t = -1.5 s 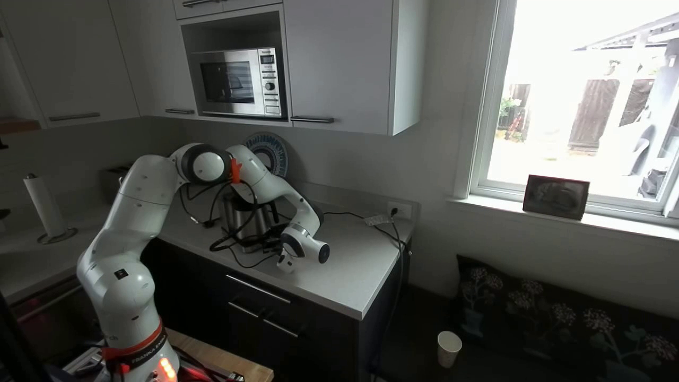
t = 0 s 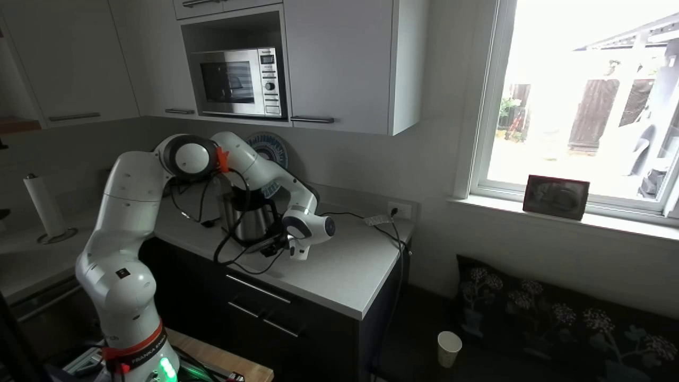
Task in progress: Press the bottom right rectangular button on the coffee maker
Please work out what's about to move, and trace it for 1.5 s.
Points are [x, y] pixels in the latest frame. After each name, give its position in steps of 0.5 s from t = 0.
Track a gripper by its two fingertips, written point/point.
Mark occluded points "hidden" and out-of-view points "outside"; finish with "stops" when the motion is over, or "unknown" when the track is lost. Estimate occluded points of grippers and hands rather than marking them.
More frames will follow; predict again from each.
gripper: [262, 253]/[274, 242] [270, 256]/[277, 240] [276, 253]/[278, 235] [278, 246]/[275, 228]

